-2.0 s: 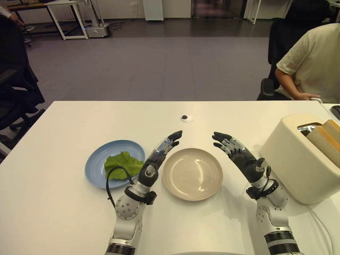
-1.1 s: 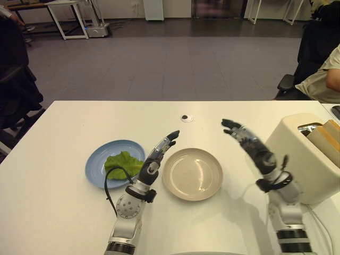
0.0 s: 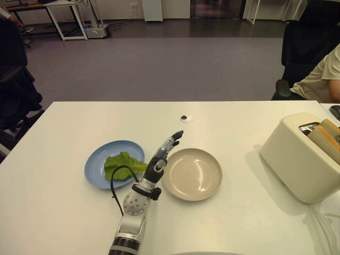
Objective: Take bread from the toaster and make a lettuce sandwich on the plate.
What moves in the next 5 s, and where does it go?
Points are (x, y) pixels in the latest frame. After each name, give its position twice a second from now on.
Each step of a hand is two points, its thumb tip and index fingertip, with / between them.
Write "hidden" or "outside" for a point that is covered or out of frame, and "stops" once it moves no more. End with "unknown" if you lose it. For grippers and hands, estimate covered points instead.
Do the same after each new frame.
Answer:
white bread slice: (329, 134) (333, 67) (223, 134) (191, 171) stops
green lettuce leaf: (124, 166) (124, 166) (124, 166) (124, 166) (124, 167) (120, 169) (135, 154) (189, 169) (188, 168) stops
left robot hand: (159, 165)/(183, 131) (156, 166)/(179, 131) (138, 158)/(152, 124) (131, 161)/(126, 140) (115, 172)/(115, 157) (114, 171)/(114, 158) (129, 151)/(129, 138) (183, 163)/(188, 150) (187, 164)/(188, 143) (190, 165)/(188, 135) (188, 173)/(186, 142)
right robot hand: outside outside (232, 137)/(227, 121) (194, 186)/(183, 163) (200, 206)/(182, 169) (200, 204)/(182, 166) (219, 165)/(214, 131) (216, 163)/(212, 130) (224, 157)/(222, 119) (233, 151)/(232, 107) (274, 144)/(274, 113)

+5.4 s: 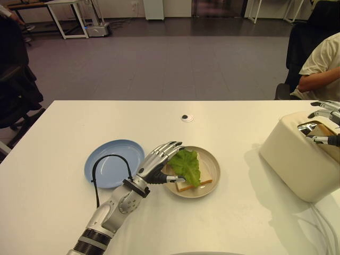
white bread slice: (191, 172) (191, 172) (191, 172) (191, 172) (191, 172) (191, 172) (191, 172) (192, 173) (195, 164) (195, 149) (195, 146)
white bread slice: (323, 144) (324, 144) (326, 136) (261, 122) (190, 146) (189, 158) (189, 164) (190, 164) (192, 155) (192, 141) (191, 138)
green lettuce leaf: (186, 166) (186, 166) (186, 166) (186, 166) (186, 166) (185, 167) (185, 168) (185, 168) (188, 160) (189, 145) (189, 142)
beige plate: (191, 172) (191, 172) (191, 172) (191, 172) (191, 172) (191, 172) (191, 172) (191, 172) (193, 163) (193, 147) (193, 144)
left robot hand: (185, 180)/(184, 147) (184, 181)/(183, 148) (184, 181)/(183, 148) (180, 177)/(177, 145) (167, 164)/(164, 133) (171, 168)/(168, 137) (173, 172)/(172, 140) (162, 200)/(164, 188) (166, 192)/(169, 186) (174, 166)/(177, 160) (149, 167)/(170, 134)
right robot hand: (307, 138)/(308, 117) (319, 147)/(329, 130) (330, 130)/(336, 114) (266, 115)/(271, 98) (191, 143)/(190, 131) (190, 166)/(182, 155) (196, 194)/(177, 160) (220, 210)/(208, 196) (216, 202)/(209, 196) (208, 185)/(205, 168) (239, 162)/(221, 134)

